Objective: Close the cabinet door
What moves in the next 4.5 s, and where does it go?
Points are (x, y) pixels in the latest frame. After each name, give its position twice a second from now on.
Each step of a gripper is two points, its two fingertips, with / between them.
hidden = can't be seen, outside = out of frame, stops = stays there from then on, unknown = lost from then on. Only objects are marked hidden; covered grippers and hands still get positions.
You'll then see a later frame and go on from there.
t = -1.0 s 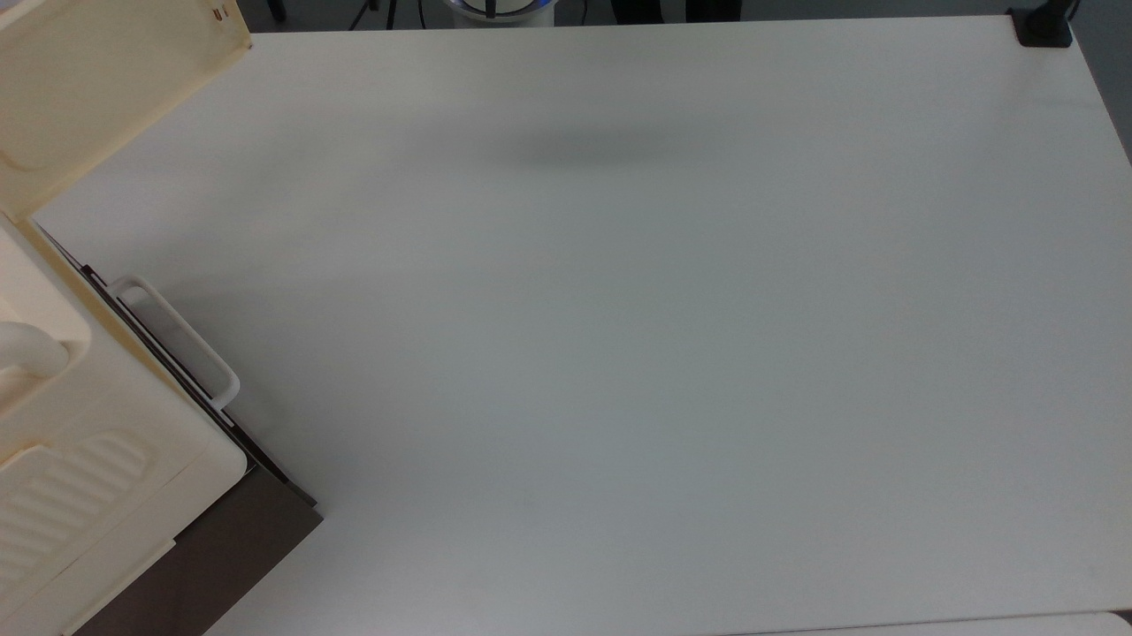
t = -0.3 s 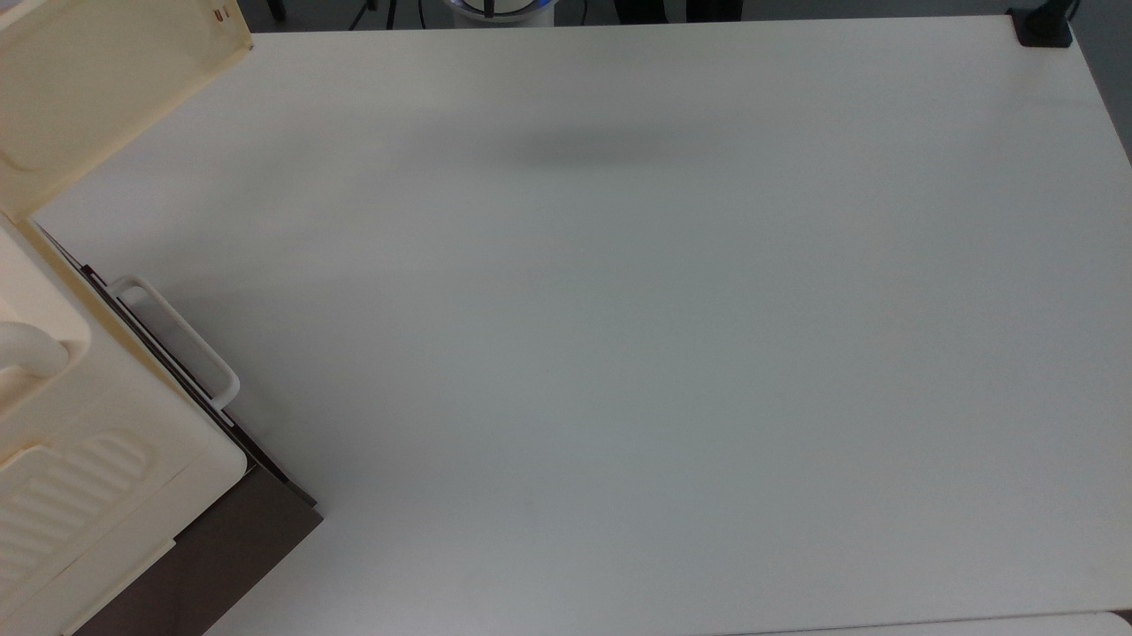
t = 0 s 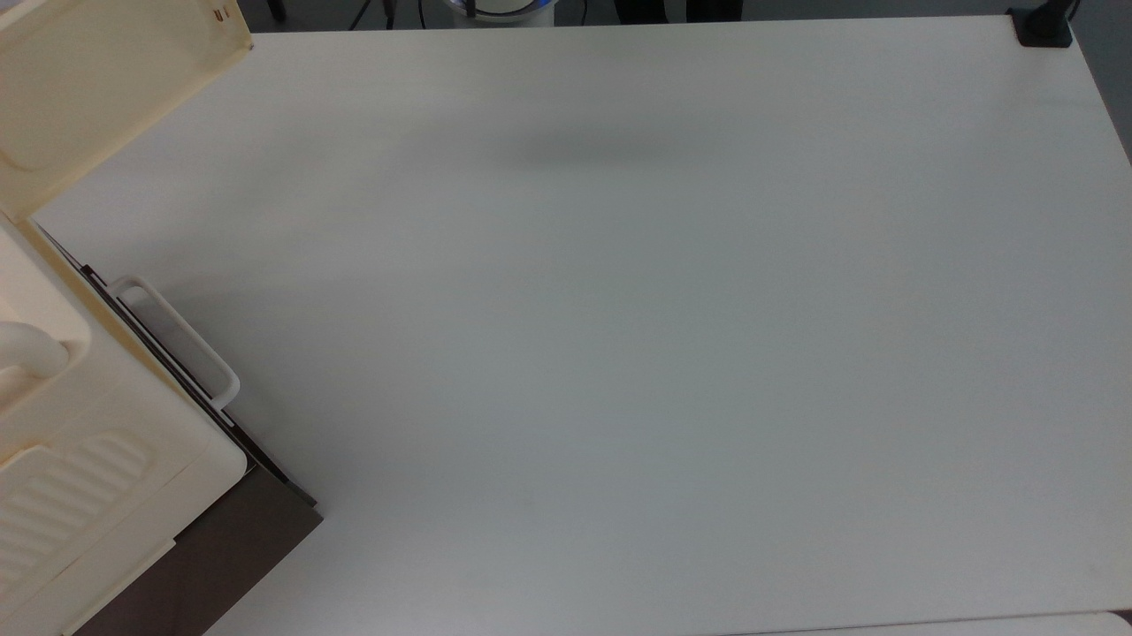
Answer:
cream cabinet door: (101, 88) (101, 88) (101, 88) (101, 88) (106, 93) (123, 209) (105, 300) stops
black robot gripper: outside outside outside outside outside (9, 102)/(14, 97) (14, 114)/(19, 108) (95, 188)/(100, 181) (326, 119)/(329, 114) outside

